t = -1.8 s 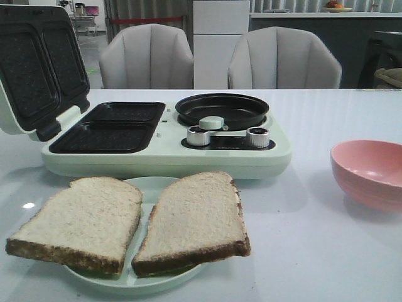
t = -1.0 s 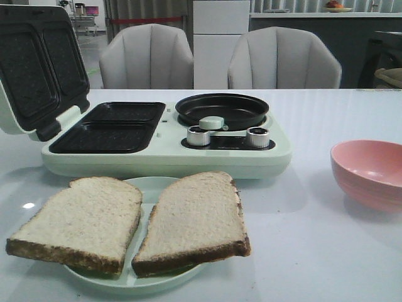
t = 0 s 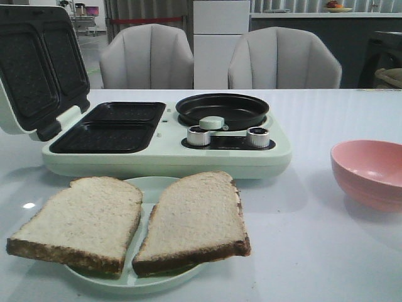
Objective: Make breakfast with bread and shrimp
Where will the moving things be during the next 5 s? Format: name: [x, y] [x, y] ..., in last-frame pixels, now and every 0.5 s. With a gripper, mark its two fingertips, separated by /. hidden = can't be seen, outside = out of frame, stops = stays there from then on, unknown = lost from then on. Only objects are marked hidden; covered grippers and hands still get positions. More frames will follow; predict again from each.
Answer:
bread slice: [79, 223] [79, 223] [79, 223] [79, 223] [79, 223] [79, 223] [80, 223] [81, 221] [72, 126] [83, 39] [122, 47]
robot's left gripper: outside outside outside outside outside [12, 205]/outside [50, 229]/[32, 287] [44, 248]/[39, 266] [8, 154]/[7, 171] outside/[16, 8] [98, 17]/[99, 29]

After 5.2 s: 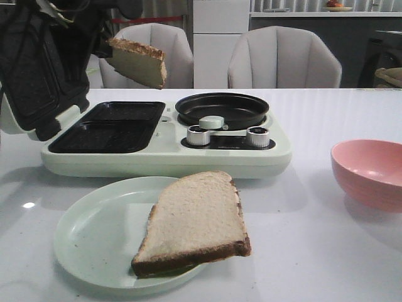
bread slice: [136, 62] [135, 92] [134, 102] [134, 106] stops
robot's left gripper: [108, 41]/[109, 51] [115, 85]/[116, 93] [113, 88]/[115, 111] [106, 74]/[113, 108] [77, 42]/[100, 77] outside/[57, 11] outside outside outside outside outside
robot's right gripper: outside outside outside outside outside outside outside outside outside [252, 209]/[301, 227] [198, 208]/[240, 225]

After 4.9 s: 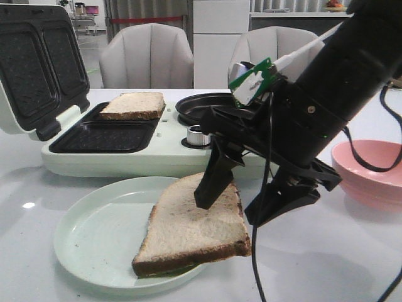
bread slice: [193, 223] [194, 213] [171, 182] [133, 137] [103, 105] [105, 117] [107, 126] stops
robot's right gripper: [201, 206]/[244, 223] [206, 210]/[225, 218] [189, 83]/[209, 98] [133, 37]/[150, 52] [108, 94]/[126, 106] [128, 89]/[154, 103] outside outside outside outside outside

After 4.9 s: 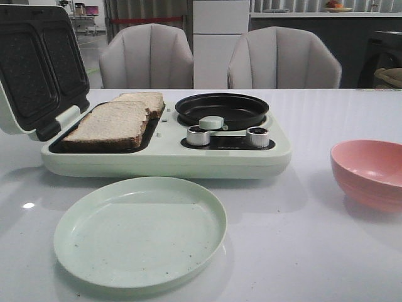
mint green sandwich maker lid: [39, 71] [39, 71] [39, 71] [39, 71] [40, 70] [76, 90] [107, 109] stops
robot's left gripper: outside outside outside outside outside [11, 35]/[17, 31] [58, 43]/[65, 39] [95, 62]/[103, 60] [0, 50]/[7, 49] outside outside

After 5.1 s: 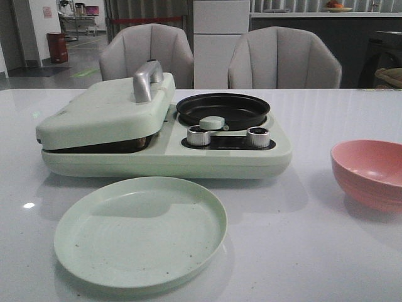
pink bowl: [376, 175] [376, 175] [376, 175] [375, 175] [374, 175] [372, 161] [326, 77] [263, 44] [238, 42] [238, 36] [236, 27]
shrimp: hidden hidden hidden hidden hidden [378, 163] [323, 96] [260, 70] [229, 96] [224, 118] [224, 118]
shrimp: hidden hidden hidden hidden hidden [393, 163] [337, 99] [271, 74] [243, 74] [238, 69] [233, 61]
robot's right gripper: outside outside outside outside outside outside [364, 61]/[377, 57] outside [244, 20]/[248, 8] outside outside

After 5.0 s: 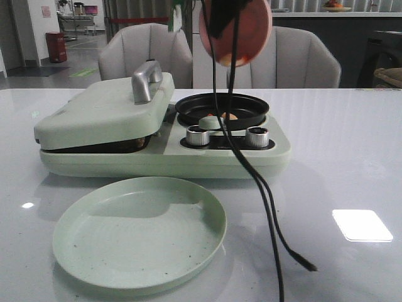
pink bowl: [236, 26] [244, 22] [247, 15] [325, 58] [369, 135] [375, 174] stops
shrimp: [233, 60] [242, 56] [219, 112] stops
robot's right gripper: outside outside outside [333, 8]/outside outside outside [393, 122]/outside outside outside stops

